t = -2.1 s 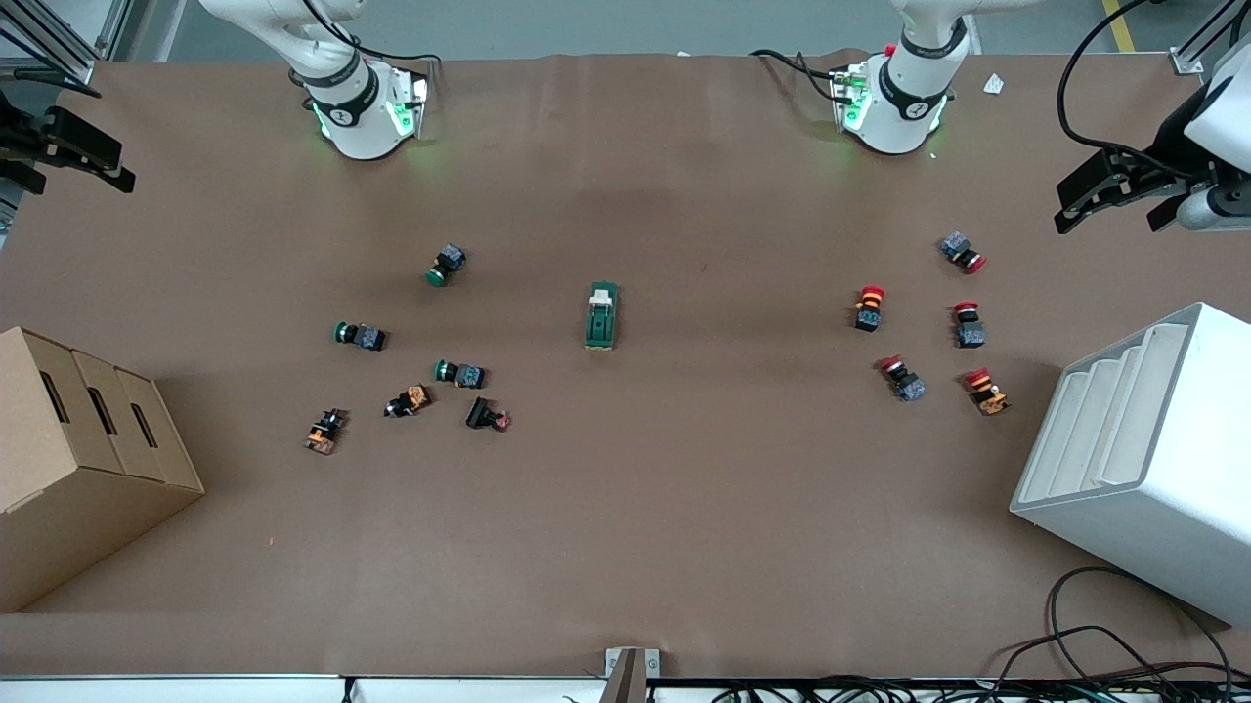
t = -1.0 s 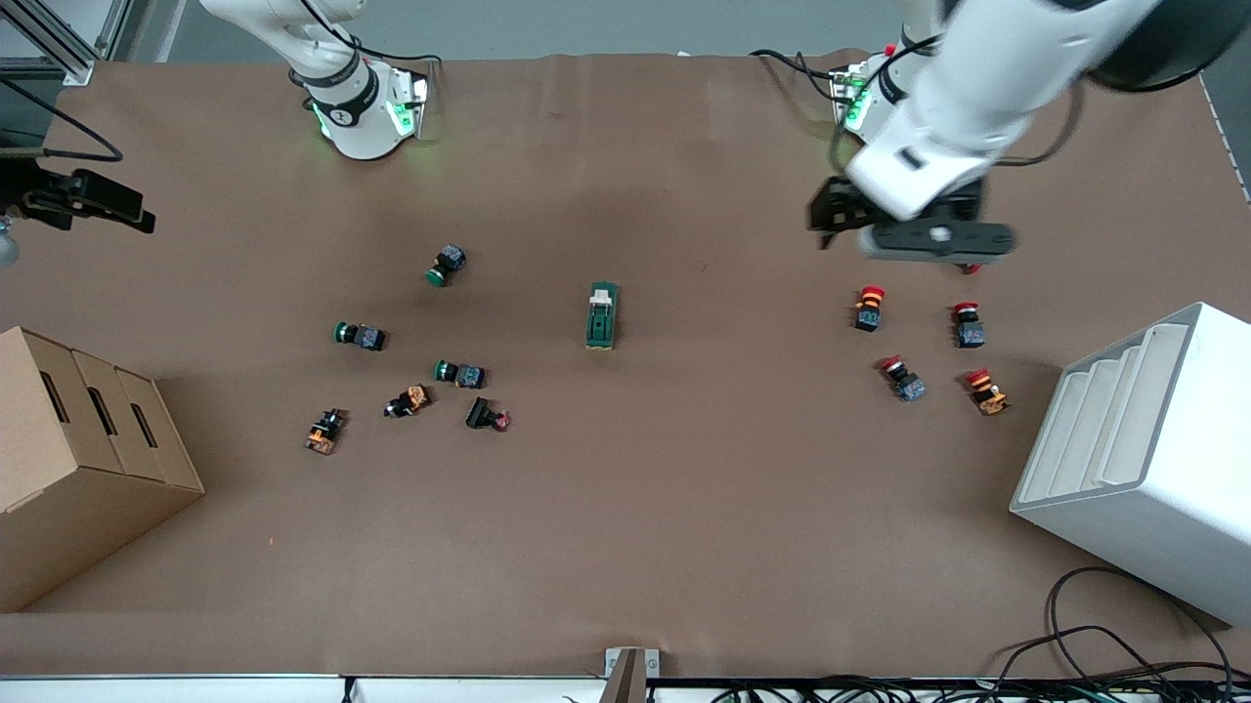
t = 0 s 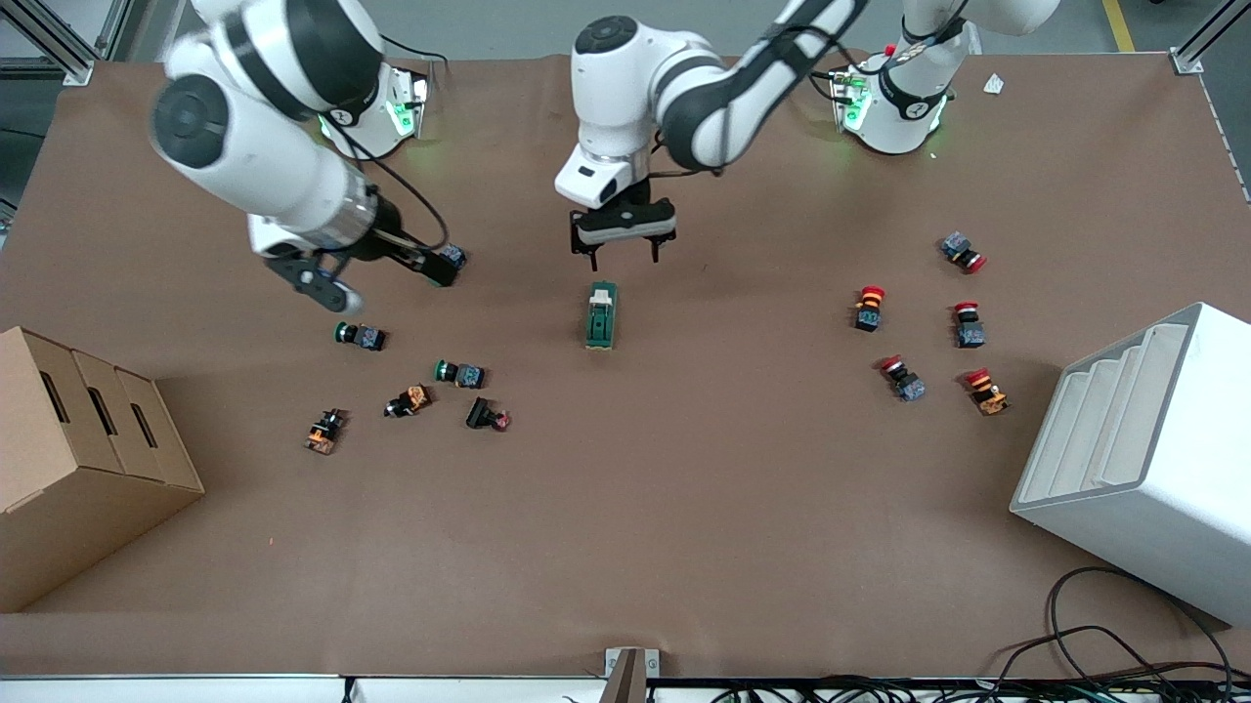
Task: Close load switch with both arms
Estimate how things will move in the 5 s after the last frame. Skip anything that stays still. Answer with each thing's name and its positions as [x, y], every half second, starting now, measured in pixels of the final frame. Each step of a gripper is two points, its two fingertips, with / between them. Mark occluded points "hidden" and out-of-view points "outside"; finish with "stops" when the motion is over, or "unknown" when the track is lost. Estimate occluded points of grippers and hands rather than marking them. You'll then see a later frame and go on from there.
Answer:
white load switch lever: [600, 299] [600, 299] [600, 299] [600, 299] [600, 299] [600, 299] [600, 300] [600, 302] [600, 306] [598, 321] [598, 330]
robot's left gripper: [596, 268]/[652, 260] [581, 276]/[631, 268] [571, 279]/[619, 279] [576, 291]/[623, 292] [581, 293]/[628, 295] stops
robot's right gripper: [399, 247]/[449, 277] [479, 283]/[520, 313] [508, 301]/[545, 332] [553, 294]/[587, 323] [578, 282]/[609, 312] [593, 276]/[622, 307] [598, 284]/[625, 315] [606, 291]/[633, 323] [607, 290]/[633, 324] [601, 311]/[626, 347] [600, 317]/[624, 355]

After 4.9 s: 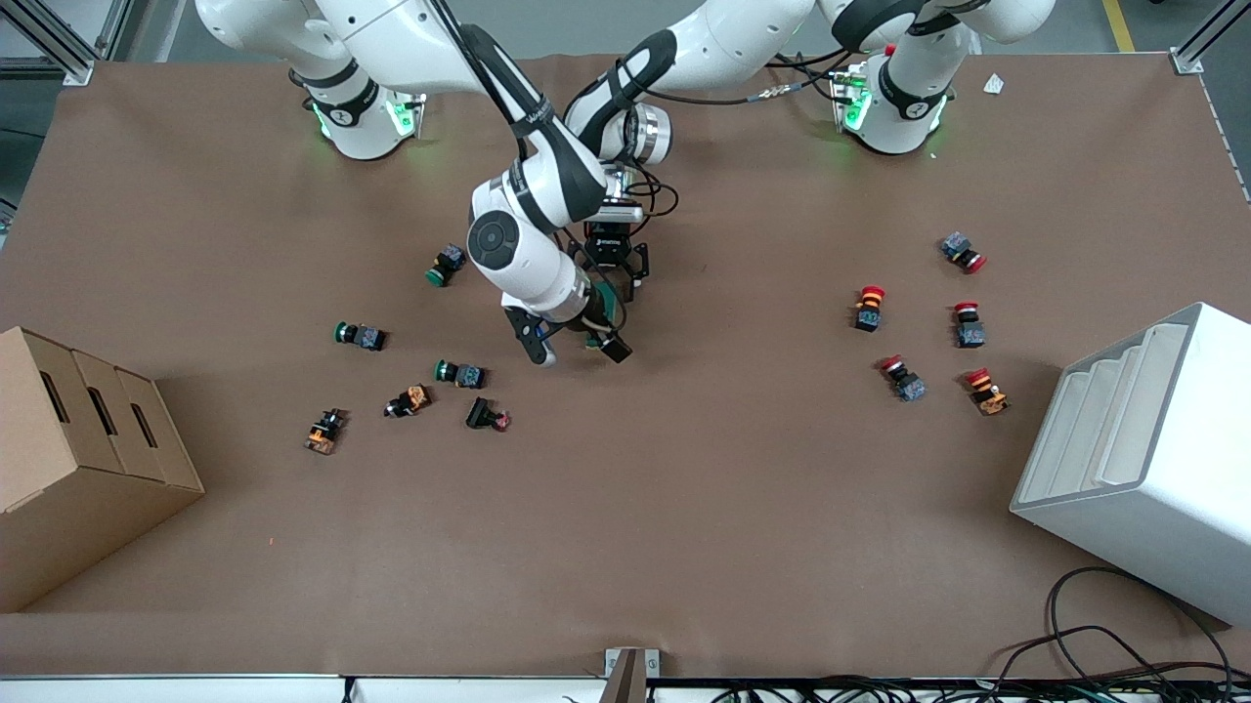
robot's left gripper: [583, 300]/[630, 302] [584, 301]/[631, 303] [584, 301]/[631, 303] [584, 302]/[631, 304] [583, 299]/[631, 293] [588, 282]/[646, 265] [725, 320]/[797, 301] [890, 342]/[973, 329] [1004, 309]/[1089, 306] [1043, 255]/[1128, 255] [1048, 238]/[1133, 238]
robot's right gripper: [600, 315]/[625, 353] [595, 325]/[620, 363] [594, 334]/[620, 371] [572, 347]/[601, 385] [432, 364]/[480, 393] [248, 360]/[312, 366] [143, 345]/[211, 350] [83, 338]/[153, 340] [71, 329]/[142, 331] [64, 310]/[137, 311] [45, 280]/[123, 280]

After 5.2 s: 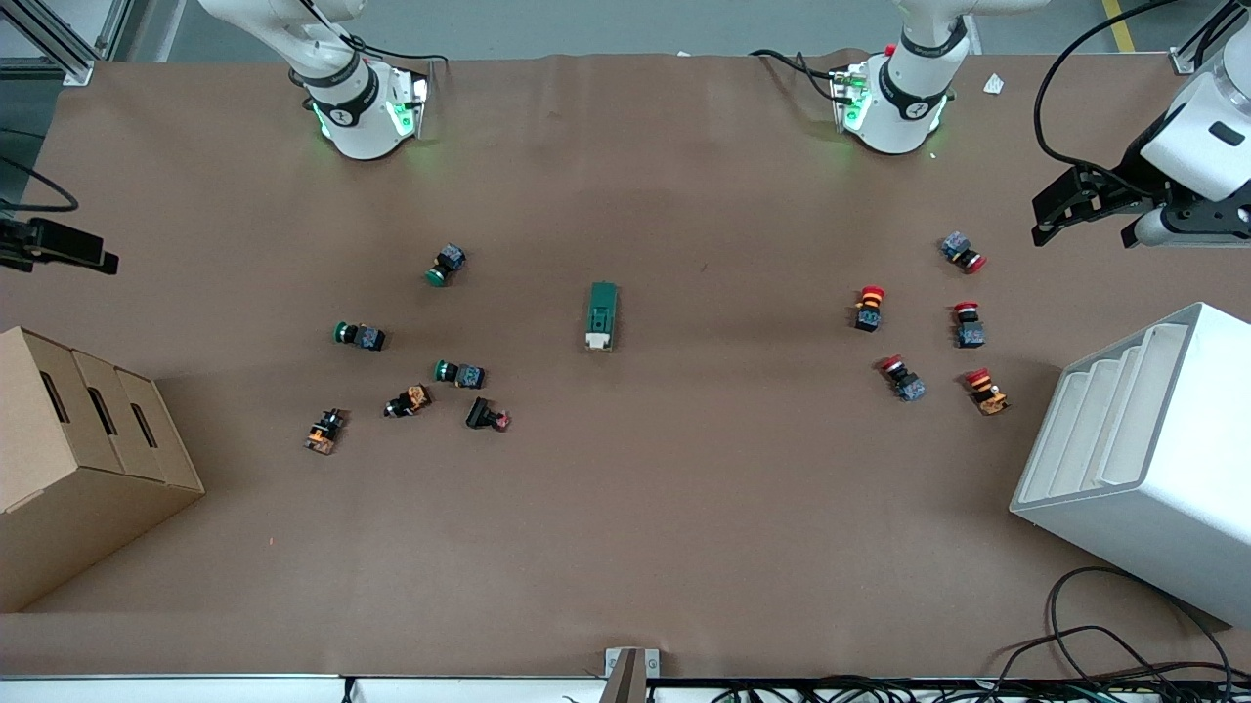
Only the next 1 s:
robot's right gripper: [36, 264]/[114, 266] [44, 219]/[120, 222] [59, 194]/[136, 195]

